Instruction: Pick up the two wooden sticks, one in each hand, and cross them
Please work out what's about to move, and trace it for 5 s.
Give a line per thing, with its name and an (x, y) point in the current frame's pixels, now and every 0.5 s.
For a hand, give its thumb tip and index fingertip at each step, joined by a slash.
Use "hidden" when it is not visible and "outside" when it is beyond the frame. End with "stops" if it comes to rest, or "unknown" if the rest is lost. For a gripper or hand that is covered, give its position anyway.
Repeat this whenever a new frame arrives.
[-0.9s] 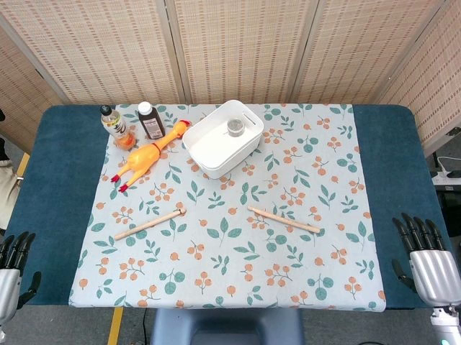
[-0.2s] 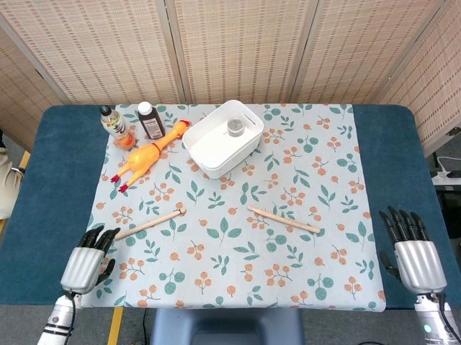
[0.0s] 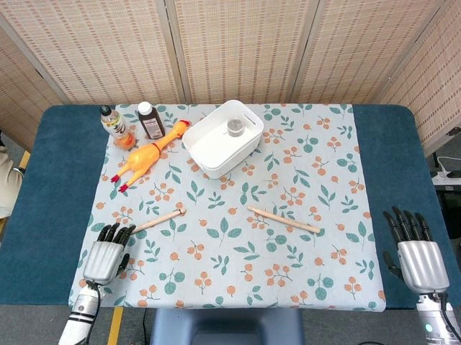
wooden stick: (150, 224) (150, 224) (150, 224) (150, 224) (143, 222) (130, 225) (117, 224) (116, 224) (114, 222) (112, 219) (134, 213)
wooden stick: (284, 219) (284, 219) (284, 219) (284, 219) (284, 219) (284, 219) (284, 219) (284, 224) (286, 222) (281, 218) (253, 231)
left robot hand: (128, 254)/(134, 226) (133, 241)/(135, 217) (133, 239)/(134, 222) (132, 238)/(131, 221) (119, 233)/(121, 220) (105, 236)/(107, 224) (93, 236)/(95, 224) (92, 236)/(95, 224) (90, 235)/(93, 222) (88, 232)/(90, 219) (112, 227)/(114, 213)
right robot hand: (385, 252)/(384, 212) (388, 253)/(388, 213) (385, 254)/(385, 213) (383, 255)/(382, 215) (347, 251)/(338, 215) (308, 236)/(302, 212) (297, 229)/(295, 211) (295, 230)/(293, 214) (296, 229)/(295, 214) (296, 226)/(294, 209) (271, 239)/(268, 222)

